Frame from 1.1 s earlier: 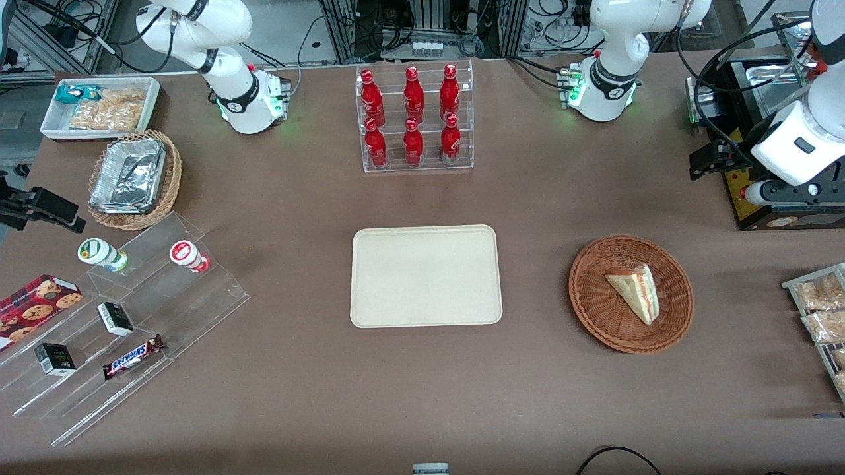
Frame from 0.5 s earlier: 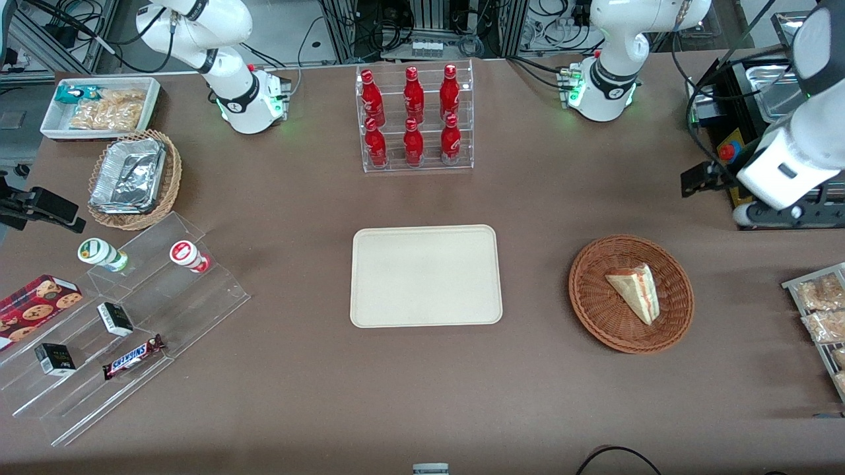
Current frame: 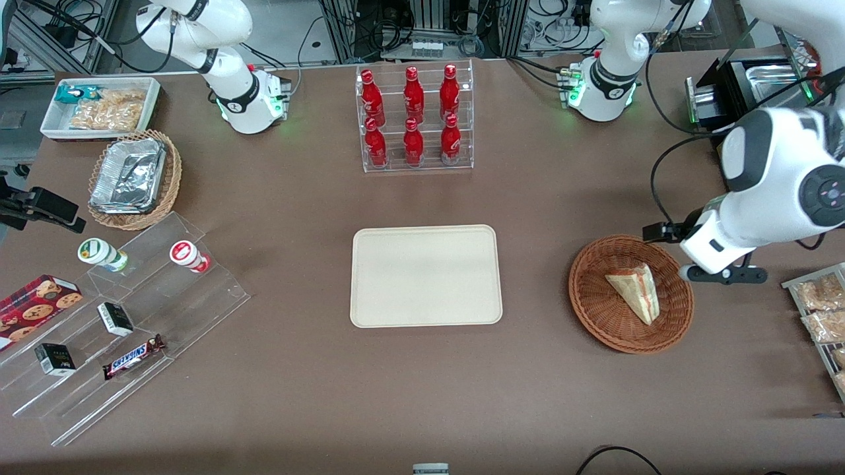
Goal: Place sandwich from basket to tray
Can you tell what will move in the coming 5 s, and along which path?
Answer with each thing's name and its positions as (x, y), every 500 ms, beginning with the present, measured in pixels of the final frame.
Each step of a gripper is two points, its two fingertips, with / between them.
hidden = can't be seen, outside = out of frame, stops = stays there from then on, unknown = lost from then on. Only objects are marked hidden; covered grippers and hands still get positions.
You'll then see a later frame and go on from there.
wrapped triangular sandwich: (636, 290) (636, 290) (636, 290) (636, 290) (613, 292) (580, 293) (490, 286) (434, 272) stops
gripper: (648, 240)/(692, 240) (630, 264)/(667, 258) (631, 279)/(661, 263) (627, 289)/(647, 271) (634, 281)/(641, 277) (578, 278)/(584, 277) (490, 268)/(496, 267) (434, 256)/(439, 255) (431, 257)/(437, 257) (416, 259)/(440, 256) (441, 247)/(481, 238)

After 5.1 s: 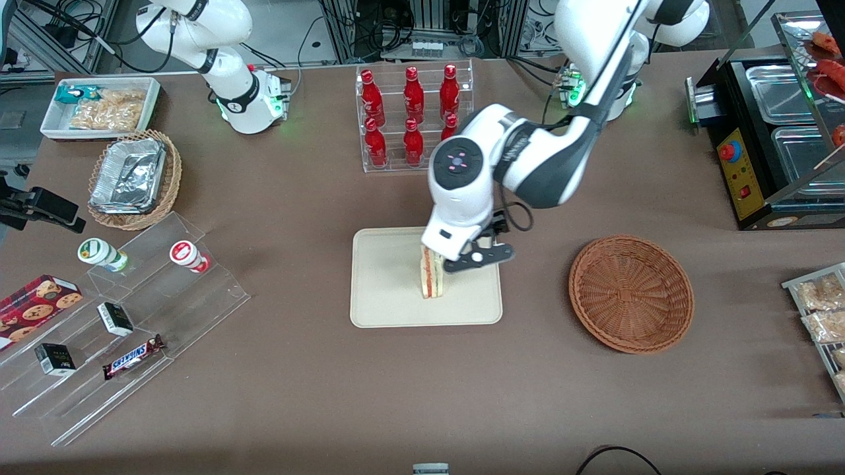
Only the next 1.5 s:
gripper: (452, 248)/(492, 238) (526, 248)/(569, 239) (595, 233)/(641, 227) (654, 208)/(703, 206)

